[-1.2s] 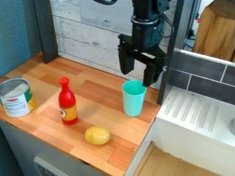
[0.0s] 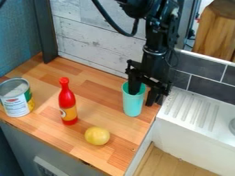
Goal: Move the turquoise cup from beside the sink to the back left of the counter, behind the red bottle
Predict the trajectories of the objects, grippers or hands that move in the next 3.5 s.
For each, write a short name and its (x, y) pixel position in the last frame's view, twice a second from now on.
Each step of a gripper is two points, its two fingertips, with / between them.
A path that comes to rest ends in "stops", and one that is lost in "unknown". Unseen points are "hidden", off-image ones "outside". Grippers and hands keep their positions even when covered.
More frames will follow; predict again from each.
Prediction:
turquoise cup: (134, 98) (132, 99) (109, 82) (81, 63) (59, 63) (56, 70) (54, 71) (52, 72)
black robot gripper: (133, 95)/(149, 106) (135, 99)/(140, 104) (113, 81)/(117, 84) (84, 61)/(88, 63) (64, 60)/(68, 62) (59, 66)/(65, 68) (47, 64)/(61, 65) (37, 61)/(59, 63)

